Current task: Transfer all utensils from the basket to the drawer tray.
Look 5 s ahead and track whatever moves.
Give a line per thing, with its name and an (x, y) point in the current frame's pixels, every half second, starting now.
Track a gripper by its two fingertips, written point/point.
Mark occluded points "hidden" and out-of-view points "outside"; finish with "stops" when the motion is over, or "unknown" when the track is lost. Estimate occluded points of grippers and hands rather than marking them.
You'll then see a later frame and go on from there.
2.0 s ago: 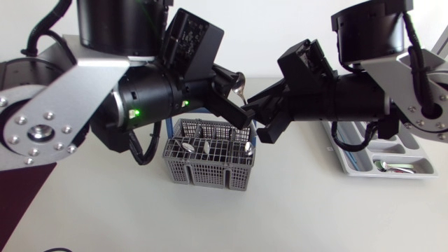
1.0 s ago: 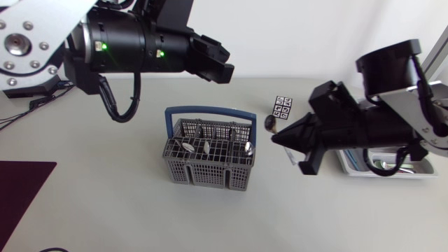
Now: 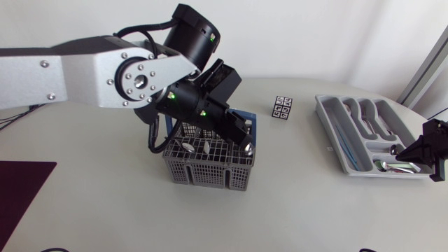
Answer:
metal teaspoon: (406, 159) (397, 164) (394, 166) (394, 166) (394, 166) (394, 166) hidden (394, 166) stops
metal teaspoon: (246, 159) (246, 159) hidden hidden hidden (243, 134) (243, 101) (247, 102) (247, 113) (246, 120) (277, 143)
robot's left gripper: (240, 125)/(249, 133) (243, 130)/(252, 137) (245, 141)/(253, 148) (250, 146)/(255, 150) (254, 145)/(254, 146) (248, 131)/(248, 131) (238, 74)/(239, 74) (247, 86)/(247, 86) (247, 99)/(248, 99) (244, 105)/(245, 106) (197, 84)/(209, 93)
robot's right gripper: (395, 161)/(395, 160) (395, 173)/(395, 166) (391, 175)/(393, 155) (383, 180)/(386, 159) (382, 178)/(385, 156) (372, 172)/(375, 149) (334, 158)/(340, 133) (267, 136)/(276, 109) (238, 129)/(242, 118) (238, 126)/(238, 125) (271, 148)/(271, 148)

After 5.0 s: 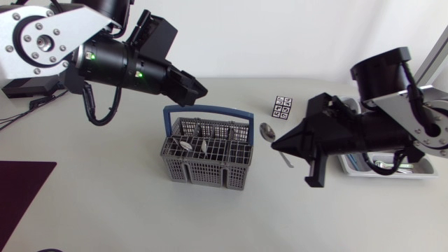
gray cutlery basket with blue handle: (208, 148) (208, 148) (208, 148) (208, 148) (208, 148) (208, 148) (207, 143) (206, 136) (208, 135) (212, 134) (216, 132)
metal teaspoon: (277, 143) (361, 143) (400, 150) (398, 164) (393, 167) stops
metal teaspoon: (180, 150) (180, 150) (180, 150) (180, 150) (180, 150) hidden hidden (181, 143) (182, 139) (186, 133) (192, 125)
metal teaspoon: (190, 155) (190, 155) (190, 155) (190, 155) (190, 155) (190, 155) (191, 152) (192, 148) (195, 146) (199, 144) (204, 141)
small silver spoon: (205, 155) (205, 155) (205, 155) (205, 155) (205, 155) (205, 155) (206, 150) (206, 143) (208, 140) (213, 139) (218, 136)
robot's left gripper: (197, 84)/(209, 93) (168, 104)/(178, 118) (168, 111)/(176, 126) (164, 128)/(168, 147) (171, 132)/(168, 150) (179, 135)/(175, 146) (182, 135)/(178, 144) (179, 130)/(174, 139) (178, 128)/(174, 137) (185, 118)/(180, 128) (192, 113)/(186, 122)
robot's right gripper: (271, 148)/(271, 148) (357, 150)/(357, 150) (397, 152)/(397, 152) (396, 169)/(398, 161) (390, 177)/(398, 154) (384, 173)/(394, 146) (382, 173)/(392, 145) (375, 175)/(384, 147) (371, 180)/(380, 151) (368, 182)/(377, 153) (363, 184)/(371, 154)

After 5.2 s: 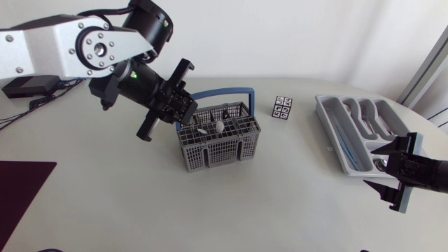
metal teaspoon: (194, 122) (194, 113) (199, 102) (243, 120) (275, 125) (288, 119) (303, 128) (317, 136) (347, 144) (402, 152) (405, 162)
robot's left gripper: (193, 110)/(187, 119) (194, 101)/(188, 111) (181, 62)/(176, 75) (229, 74)/(229, 74) (263, 119)/(263, 119) (264, 108)/(264, 108) (262, 109)/(263, 109) (245, 57)/(245, 57) (211, 47)/(211, 47) (200, 72)/(212, 108) (194, 100)/(196, 135)
robot's right gripper: (362, 183)/(370, 154) (356, 182)/(364, 151) (348, 180)/(358, 147) (327, 159)/(346, 127) (283, 148)/(303, 117) (274, 128)/(281, 118) (271, 129)/(272, 127) (284, 136)/(284, 136) (347, 157)/(347, 157) (401, 158)/(401, 157) (402, 166)/(402, 164)

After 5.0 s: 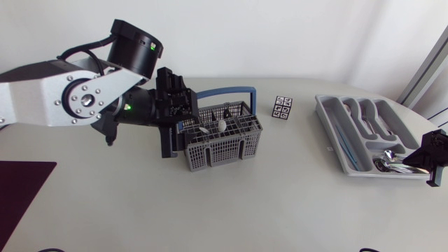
metal teaspoon: (405, 162) (395, 167) (395, 167) (395, 167) (395, 167) hidden hidden hidden hidden hidden hidden
metal teaspoon: (208, 139) (208, 139) hidden hidden hidden hidden hidden hidden (202, 116) (230, 127) (264, 136)
robot's left gripper: (194, 100)/(196, 135) (199, 107)/(198, 136) (203, 118)/(200, 136) (206, 121)/(203, 130) (207, 123)/(206, 124) (206, 120)/(205, 122) (201, 117)/(200, 119) (199, 113)/(199, 115) (199, 97)/(198, 100) (214, 111)/(214, 112) (255, 117)/(255, 117)
robot's right gripper: (402, 166)/(402, 164) (394, 174)/(400, 152) (363, 176)/(370, 149) (357, 179)/(364, 152) (354, 184)/(360, 156) (351, 185)/(357, 158) (343, 189)/(348, 162) (334, 188)/(339, 159) (328, 192)/(333, 162) (323, 186)/(332, 153) (292, 169)/(311, 135)

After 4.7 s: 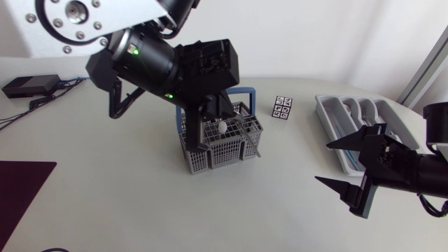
metal teaspoon: (244, 133) (277, 138) (279, 134) (297, 138) (314, 143) (340, 148) (380, 154) (395, 160) (394, 166) stops
robot's left gripper: (235, 115)/(235, 116) (259, 122)/(259, 122) (263, 121)/(264, 121) (263, 121)/(263, 121) (244, 55)/(265, 60) (214, 74)/(235, 86) (190, 92)/(211, 108) (182, 97)/(204, 115) (174, 99)/(196, 117) (171, 114)/(191, 135) (169, 121)/(188, 144)
robot's right gripper: (313, 180)/(326, 147) (278, 158)/(299, 126) (268, 140)/(278, 127) (269, 134)/(270, 133) (272, 148)/(273, 147) (333, 156)/(333, 155) (379, 157)/(379, 156) (390, 168)/(390, 164) (393, 149)/(396, 133) (301, 132)/(309, 116) (239, 128)/(250, 119)

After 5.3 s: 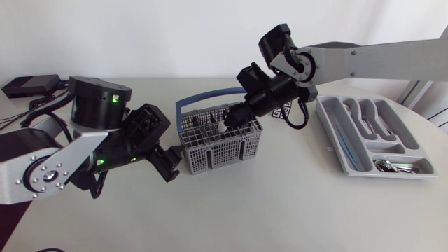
small silver spoon: (222, 135) (222, 135) (222, 132) (222, 124) (233, 116) (289, 118) (345, 142) (400, 166) stops
robot's left gripper: (169, 124)/(187, 147) (170, 124)/(189, 147) (175, 128)/(192, 152) (181, 130)/(197, 154) (182, 131)/(198, 156) (181, 130)/(197, 154) (182, 130)/(198, 154) (181, 132)/(197, 156) (162, 125)/(180, 146) (156, 129)/(171, 143) (168, 135)/(177, 143)
robot's right gripper: (224, 125)/(235, 120) (218, 127)/(221, 125) (220, 120)/(220, 120) (220, 113)/(220, 113) (223, 107)/(223, 107) (298, 115)/(298, 115) (391, 137)/(391, 137) (402, 159)/(402, 159) (390, 151)/(407, 149) (300, 125)/(311, 121) (262, 124)/(263, 124)

